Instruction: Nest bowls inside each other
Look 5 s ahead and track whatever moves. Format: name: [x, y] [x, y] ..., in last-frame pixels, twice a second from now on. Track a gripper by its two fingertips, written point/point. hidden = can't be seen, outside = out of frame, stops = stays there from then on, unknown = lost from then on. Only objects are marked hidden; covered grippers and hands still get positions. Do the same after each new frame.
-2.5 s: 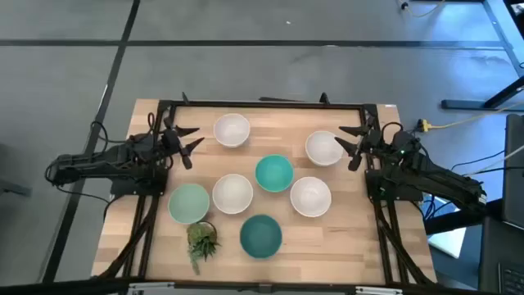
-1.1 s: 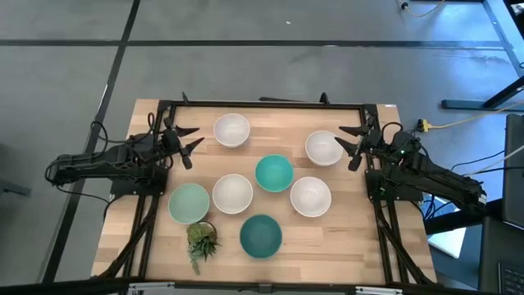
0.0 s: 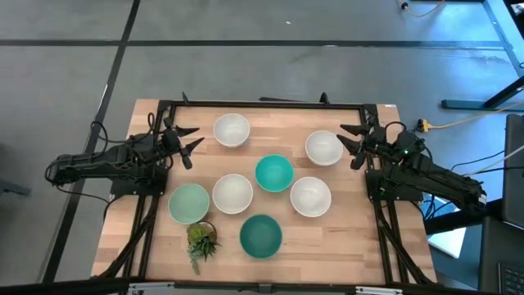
white bowl: [324, 148] [324, 148] [324, 148] [324, 148] [324, 148] [324, 148] [326, 149] [329, 148] [324, 149] [315, 164] [315, 188]
robot's right gripper: [337, 135]/[340, 126] [333, 127]/[337, 118] [316, 142]/[318, 134] [315, 158]/[317, 150] [322, 167]/[325, 158] [323, 168]/[326, 161] [320, 169]/[322, 164] [321, 165]/[321, 165] [315, 162]/[315, 161] [311, 182]/[312, 182] [313, 210]/[313, 209]

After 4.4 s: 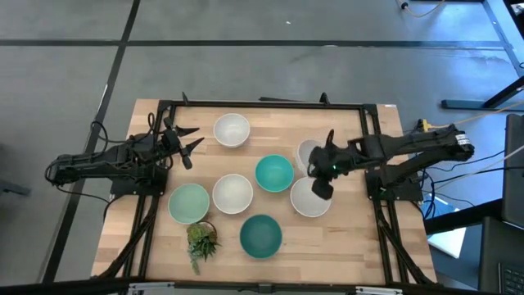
white bowl: [315, 158] [316, 186] [309, 196] stops
robot's right gripper: [310, 176]/[310, 176] [314, 206]/[314, 206] [306, 212]/[307, 208] [297, 208]/[298, 205] [294, 204]/[296, 200] [288, 187]/[290, 184] [307, 161]/[309, 158] [340, 135]/[340, 135] [324, 137]/[325, 135] [322, 133]/[323, 132] [328, 122]/[329, 121]

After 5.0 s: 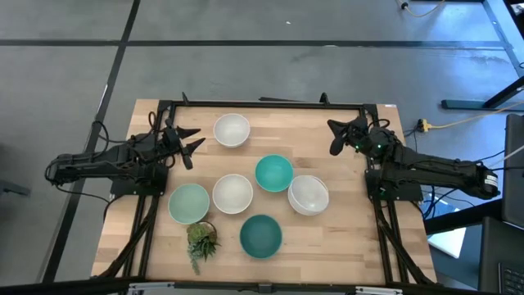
white bowl: [232, 130] [232, 130] [232, 129] [233, 128] [235, 127] [234, 126] [236, 123] [266, 130] [285, 156] [304, 183] [310, 193]
robot's left gripper: [202, 131]/[206, 139] [219, 131]/[222, 140] [226, 143]/[227, 151] [223, 138]/[225, 146] [228, 136]/[229, 144] [232, 141]/[232, 144] [239, 138]/[239, 138] [261, 147]/[261, 147] [283, 186]/[283, 186] [305, 206]/[305, 206] [304, 207]/[304, 207]
robot's right gripper: [328, 122]/[329, 121] [328, 121]/[328, 120] [325, 125]/[325, 124] [325, 125]/[325, 124] [325, 126]/[325, 125] [325, 126]/[325, 125] [325, 126]/[325, 125] [325, 126]/[325, 125] [324, 129]/[325, 128] [323, 135]/[324, 134] [323, 133]/[324, 133]

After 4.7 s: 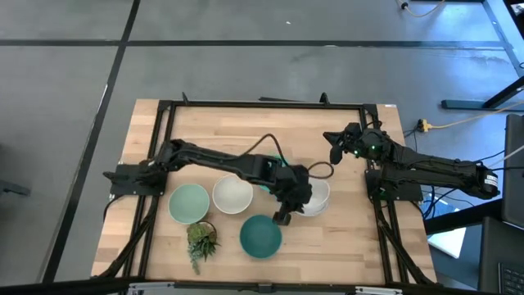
robot's left gripper: [303, 212]/[303, 212] [305, 205]/[305, 205] [304, 206]/[304, 208] [305, 204]/[304, 210] [315, 203]/[313, 211] [324, 200]/[322, 209] [319, 184]/[316, 193] [269, 176]/[267, 185] [244, 199]/[241, 206] [231, 193]/[230, 201] [226, 207]/[225, 214]

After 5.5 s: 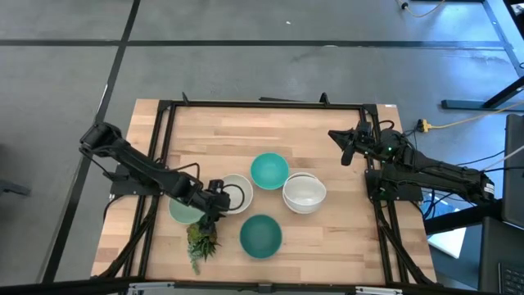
off-white bowl: [232, 194] [233, 191] [233, 180] [246, 162] [284, 169] [300, 184] [305, 193] [304, 193] [302, 191] stops
turquoise bowl: [269, 170] [270, 170] [271, 170] [275, 166] [275, 166] [275, 166] [275, 166] [273, 164] [271, 162] stops
robot's left gripper: [227, 209]/[225, 216] [229, 205]/[228, 209] [237, 197]/[237, 197] [247, 179]/[247, 179] [280, 189]/[280, 189] [293, 203]/[293, 203] [297, 212]/[297, 212] [299, 208]/[299, 208] [301, 203]/[301, 203] [299, 207]/[298, 209] [303, 203]/[301, 211]

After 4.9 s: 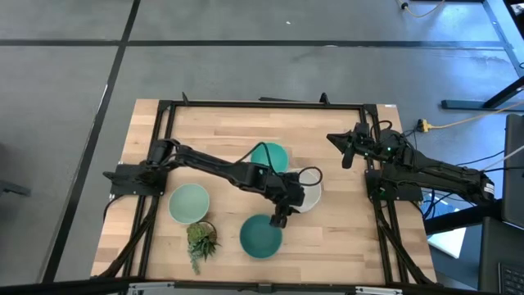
robot's left gripper: [301, 205]/[299, 212] [299, 182]/[297, 190] [265, 150]/[264, 159] [249, 167]/[248, 175] [216, 171]/[217, 178] [199, 181]/[199, 188] [198, 183]/[198, 190] [201, 185]/[201, 192] [202, 184]/[202, 191] [205, 185]/[205, 192] [208, 185]/[208, 192]

